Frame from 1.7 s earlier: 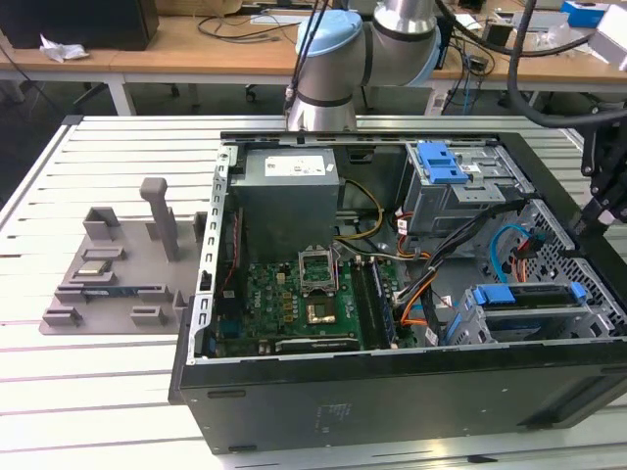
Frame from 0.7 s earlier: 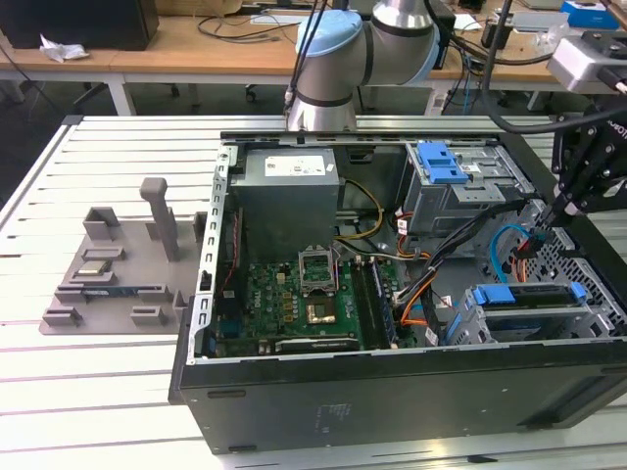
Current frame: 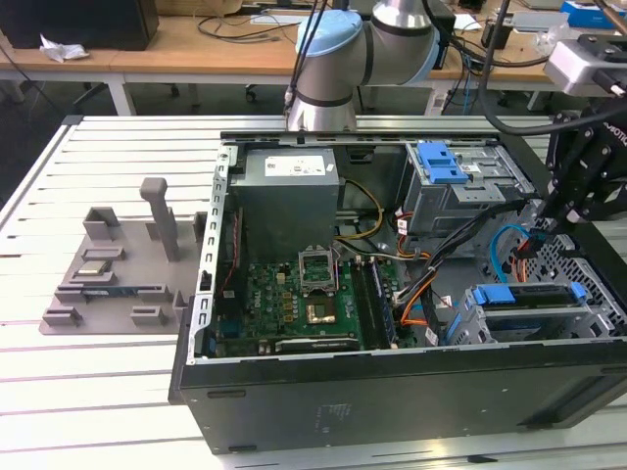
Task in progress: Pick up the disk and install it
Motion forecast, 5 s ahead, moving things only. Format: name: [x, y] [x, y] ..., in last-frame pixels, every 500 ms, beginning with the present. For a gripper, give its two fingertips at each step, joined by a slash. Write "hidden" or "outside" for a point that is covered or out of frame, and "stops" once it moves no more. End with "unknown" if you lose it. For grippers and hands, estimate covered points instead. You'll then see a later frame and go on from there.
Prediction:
power cable with black connector: [523, 258] [523, 258] [523, 258] [521, 258] [520, 258] [524, 261] [532, 268] [534, 272] stops
black robot gripper: [533, 220]/[547, 237] [527, 233]/[540, 246] [523, 241]/[535, 250] [523, 242]/[532, 250] [523, 244]/[529, 250] [528, 252]/[534, 258] [540, 271]/[547, 278] [542, 277]/[549, 284] [542, 281]/[549, 289] stops

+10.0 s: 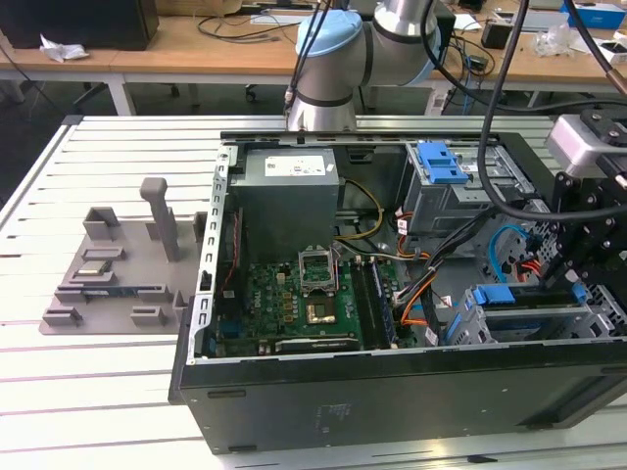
black robot gripper: [538, 284]/[545, 292] [541, 279]/[549, 288] [544, 275]/[554, 284] [548, 270]/[559, 281] [551, 265]/[563, 277] [554, 259]/[567, 271] [558, 252]/[571, 264] [561, 245]/[574, 257] [565, 239]/[578, 250] [564, 232]/[581, 251] [547, 227]/[565, 248]

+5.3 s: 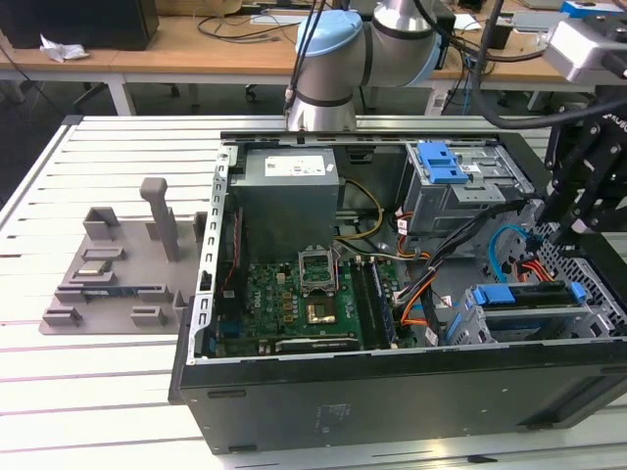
blue SATA cable: [509, 246] [509, 246] [509, 246] [508, 247] [508, 249] [510, 255] [512, 260] stops
black robot gripper: [534, 224]/[552, 245] [526, 228]/[542, 250] [515, 236]/[531, 258] [515, 242]/[527, 258] [518, 249]/[525, 258] [520, 263]/[527, 271] [522, 276]/[529, 285] [522, 281]/[529, 289] stops

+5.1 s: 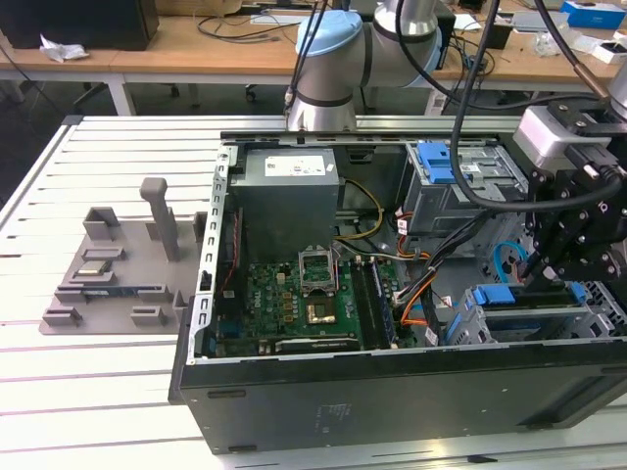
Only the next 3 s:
black robot gripper: [518, 282]/[525, 291] [516, 284]/[523, 293] [515, 283]/[523, 295] [515, 277]/[528, 294] [524, 262]/[536, 277] [528, 252]/[540, 265] [531, 245]/[544, 258]

